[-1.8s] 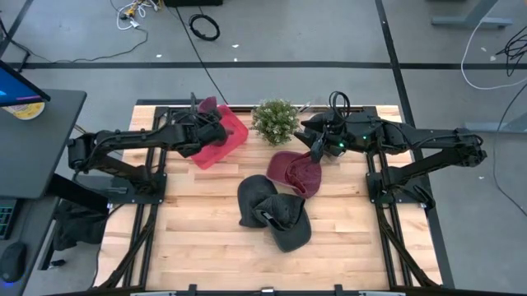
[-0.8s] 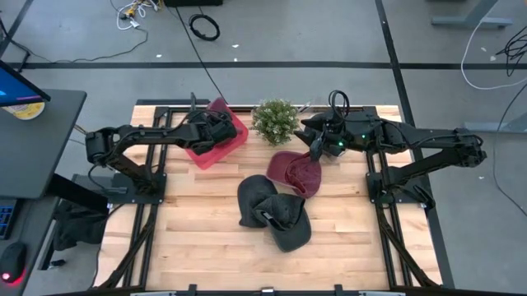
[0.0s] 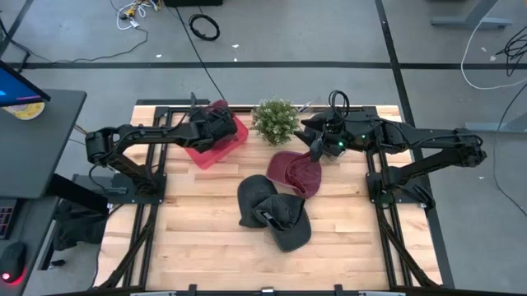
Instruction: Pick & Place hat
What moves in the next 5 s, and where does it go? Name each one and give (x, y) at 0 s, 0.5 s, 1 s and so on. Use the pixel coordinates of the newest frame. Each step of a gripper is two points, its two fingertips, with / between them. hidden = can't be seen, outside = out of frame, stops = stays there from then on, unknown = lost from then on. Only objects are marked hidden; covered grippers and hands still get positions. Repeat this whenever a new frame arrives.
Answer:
robot's left gripper: (212, 113)/(216, 110) (214, 108)/(222, 100) (240, 102)/(249, 106) (246, 132)/(250, 143) (222, 142)/(225, 157) (215, 147)/(218, 162) (214, 141)/(218, 156) (222, 131)/(226, 147) (234, 132)/(235, 147) (252, 143)/(249, 156) (262, 163)/(254, 175)
robot's right gripper: (294, 132)/(301, 122) (294, 133)/(301, 123) (305, 150)/(311, 141) (306, 178)/(313, 167) (296, 191)/(306, 176) (298, 195)/(306, 181) (307, 183)/(307, 182) (311, 185)/(311, 184) (309, 182)/(309, 182) (302, 185)/(301, 185) (301, 181)/(301, 181)

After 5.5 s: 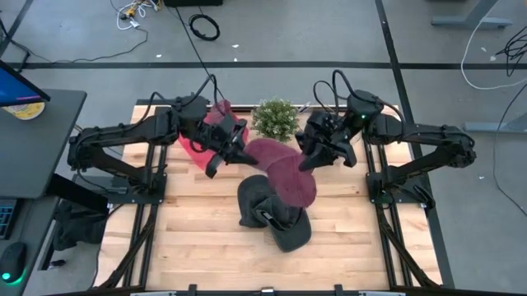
maroon cap: (285, 171) (277, 145) (241, 111) (216, 103) (209, 113) (202, 122) (206, 126) (211, 129) (211, 133) stops
robot's left gripper: (259, 160)/(258, 160) (252, 148)/(251, 148) (221, 101)/(221, 101) (200, 105)/(200, 105) (196, 116)/(196, 116) (181, 124)/(181, 124) (191, 131)/(191, 131) (194, 136)/(194, 136) (197, 141)/(197, 140) (195, 142)/(197, 140) (193, 144)/(200, 139)
robot's right gripper: (300, 170)/(296, 169) (318, 160)/(305, 156) (323, 148)/(311, 142) (315, 149)/(306, 141) (315, 150)/(306, 142) (310, 146)/(303, 138) (301, 148)/(295, 141) (299, 153)/(293, 146) stops

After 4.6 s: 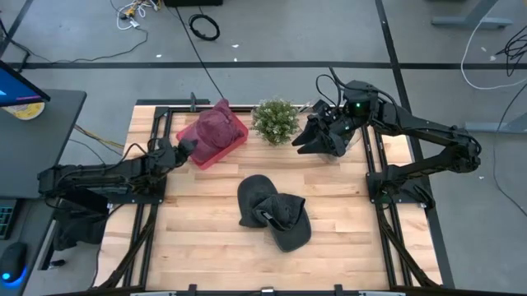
robot's left gripper: (195, 144)/(198, 140) (188, 145)/(196, 141) (179, 146)/(188, 141) (201, 144)/(208, 143) (224, 128)/(226, 132) (243, 159)/(246, 167) (248, 165)/(251, 177) (250, 171)/(251, 182) (250, 174)/(251, 184) (251, 179)/(252, 188) (252, 187)/(252, 188)
robot's right gripper: (298, 152)/(293, 145) (298, 152)/(293, 145) (298, 152)/(293, 145) (298, 152)/(293, 146) (306, 174)/(304, 167) (308, 182)/(307, 174) (313, 187)/(315, 179) stops

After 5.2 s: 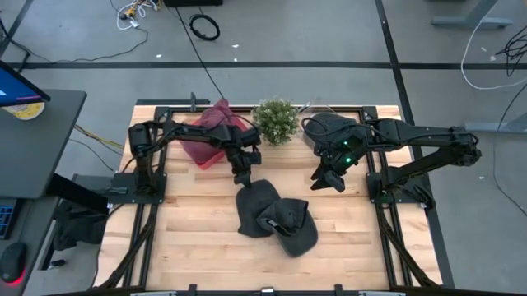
black cap: (260, 210) (254, 187) (263, 164) (269, 118) (278, 110) (284, 102) (287, 93) (291, 91) (327, 115) (338, 103) (332, 110)
black cap: (290, 226) (280, 204) (285, 197) (271, 199) stops
robot's left gripper: (250, 187)/(250, 187) (242, 171)/(242, 171) (238, 149)/(238, 149) (235, 117)/(235, 117) (241, 112)/(241, 112) (246, 111)/(246, 112) (247, 96)/(247, 96) (247, 91)/(247, 93) (234, 77)/(242, 89) (250, 92)/(257, 103) (258, 109)/(263, 120)
robot's right gripper: (312, 189)/(312, 180) (313, 190)/(312, 179) (316, 185)/(315, 173) (311, 157)/(314, 145) (314, 146)/(317, 130) (311, 127)/(311, 110) (303, 120)/(299, 112) (306, 113)/(306, 112) (328, 98)/(328, 98) (333, 90)/(333, 90) (326, 96)/(327, 96)

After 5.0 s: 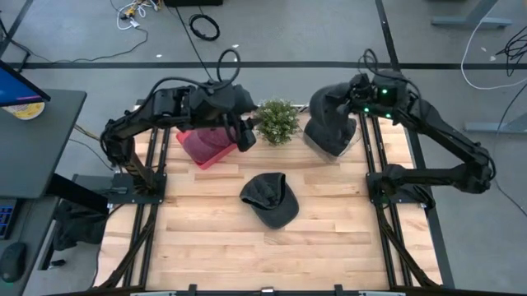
black cap: (332, 110) (329, 120) (329, 128) (329, 131) (333, 133) stops
robot's left gripper: (258, 109)/(263, 120) (261, 109)/(266, 120) (262, 109)/(267, 120) (263, 108)/(267, 120) (263, 109)/(267, 120) (262, 109)/(267, 120) (259, 116)/(264, 126) (255, 135)/(261, 145) (256, 159)/(268, 174) (254, 162)/(266, 176) (251, 168)/(265, 180)
robot's right gripper: (326, 96)/(327, 96) (323, 103)/(324, 103) (321, 117)/(322, 117) (327, 128)/(328, 128) (334, 134)/(335, 134) (333, 131)/(340, 131) (337, 125)/(347, 125) (333, 122)/(336, 120) stops

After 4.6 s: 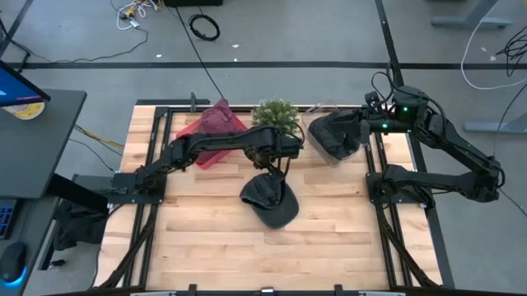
black cap: (271, 199) (271, 200) (269, 200) (266, 200) (262, 193) (255, 158) (259, 133) (263, 127) (259, 136) (261, 136) (276, 123)
robot's left gripper: (255, 162)/(267, 176) (255, 172)/(268, 183) (249, 181)/(262, 192) (254, 184)/(259, 189) (255, 180)/(257, 182) (253, 155)/(255, 157) (254, 123)/(257, 125) (260, 117)/(263, 119) (266, 126)/(268, 128) (271, 128)/(274, 130) (269, 127)/(277, 138)
robot's right gripper: (332, 125)/(333, 120) (331, 125)/(333, 120) (330, 124)/(331, 120) (326, 124)/(328, 119) (328, 124)/(330, 120) (328, 134)/(327, 130) (320, 122)/(314, 126) (285, 116)/(282, 129) (277, 104)/(276, 117) (277, 108)/(277, 116) (282, 108)/(282, 108)

